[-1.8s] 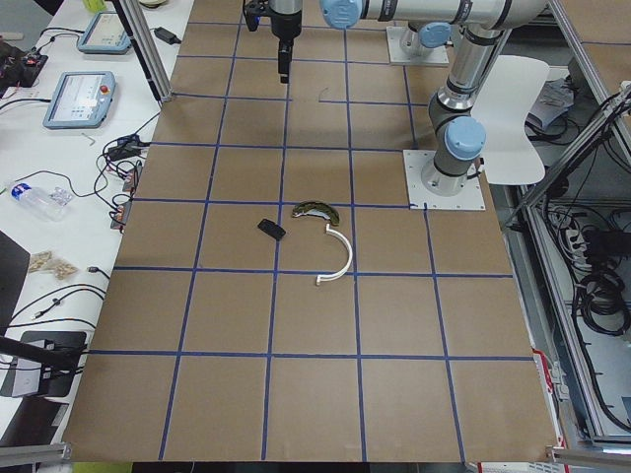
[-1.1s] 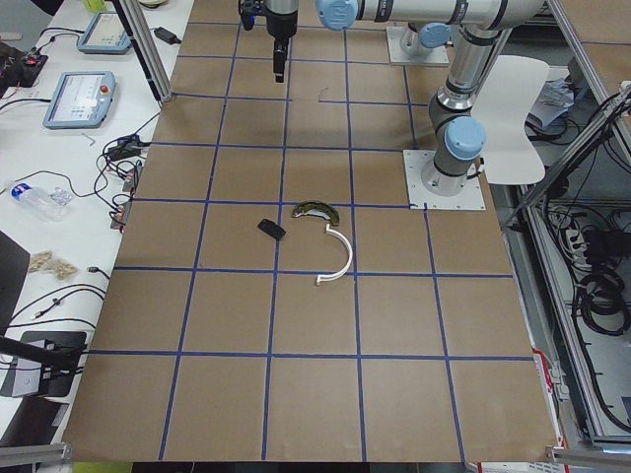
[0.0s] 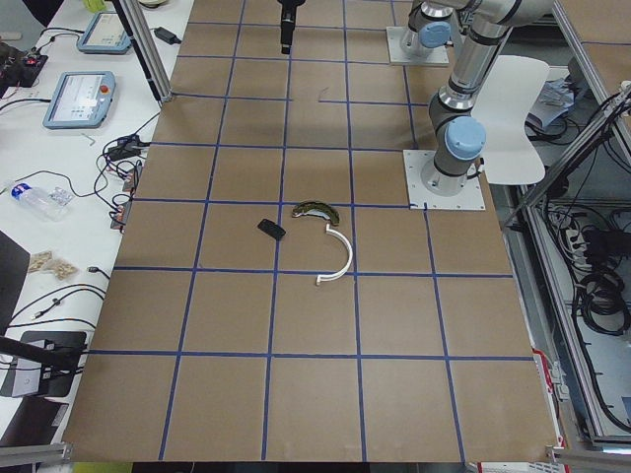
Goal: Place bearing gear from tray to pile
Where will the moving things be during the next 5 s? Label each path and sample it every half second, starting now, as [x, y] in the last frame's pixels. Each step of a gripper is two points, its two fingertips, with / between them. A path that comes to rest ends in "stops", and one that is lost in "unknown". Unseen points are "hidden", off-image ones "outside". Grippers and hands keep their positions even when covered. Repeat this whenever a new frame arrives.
left gripper: [285, 53]/[286, 50] [273, 77]/[274, 74] [273, 95]/[274, 92] [281, 96]/[282, 93] [288, 93]/[289, 90] [290, 92]/[291, 89] [292, 91]/[293, 88] [295, 89]/[296, 86] [297, 86]/[298, 83] [299, 85]/[300, 82] [302, 88]/[303, 85]

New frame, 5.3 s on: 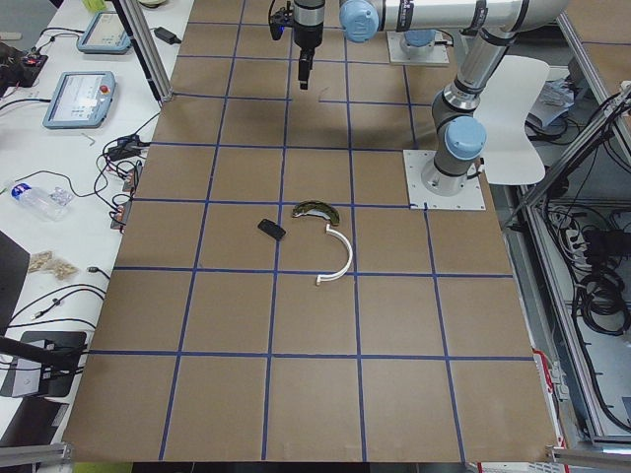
small black bearing gear: hidden hidden hidden [285, 110] [279, 112] [273, 115] stops
left gripper: [304, 90]/[305, 87] [304, 91]/[305, 88] [304, 93]/[305, 90] [304, 95]/[305, 92] [300, 94]/[301, 91] [296, 94]/[297, 91] [287, 98]/[288, 94] [280, 108]/[281, 105] [273, 119]/[274, 115] stops

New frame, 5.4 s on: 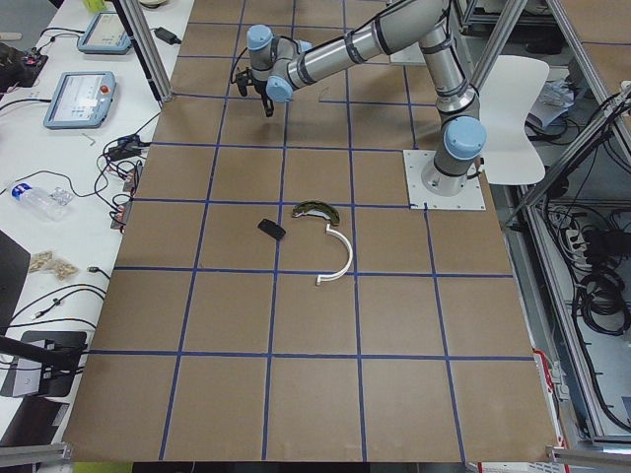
small black bearing gear: [269, 114] [269, 149] [269, 184] [270, 203] stops
small black bearing gear: hidden hidden [290, 38] [290, 57] [290, 93] hidden hidden hidden hidden [291, 102] [289, 106]
left gripper: [268, 116]/[270, 113] [268, 152]/[270, 148] [268, 187]/[270, 183] [267, 206]/[270, 201] [265, 208]/[268, 203] [265, 184]/[267, 179] [265, 156]/[266, 150] [267, 132]/[268, 128] [276, 120]/[278, 115] [285, 107]/[287, 103] [287, 108]/[289, 105]
right gripper: outside outside [289, 41]/[291, 38] [289, 60]/[291, 57] [290, 96]/[291, 92] outside outside outside outside outside outside

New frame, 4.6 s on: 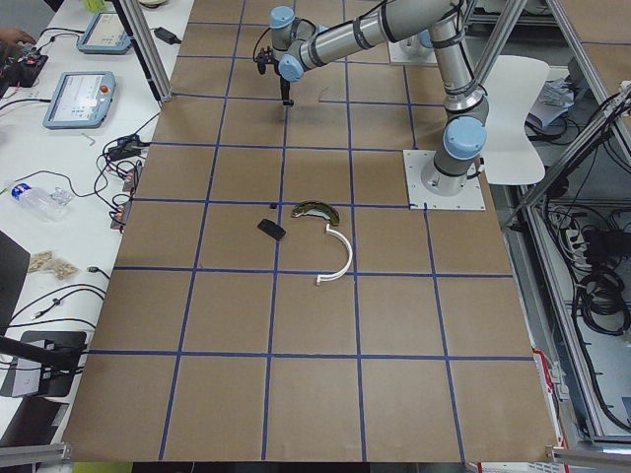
small black bearing gear: [291, 102] [289, 106] [285, 111] [281, 116] [277, 138] [271, 184] [269, 212] [271, 220] [273, 227] stops
left gripper: [286, 105]/[288, 102] [288, 108]/[290, 105] [285, 113]/[286, 110] [281, 119]/[282, 115] [277, 141]/[278, 137] [270, 187]/[273, 183] [265, 209]/[268, 205] [259, 204]/[263, 199] [254, 198]/[258, 193] [257, 159]/[260, 155] [269, 106]/[272, 102]

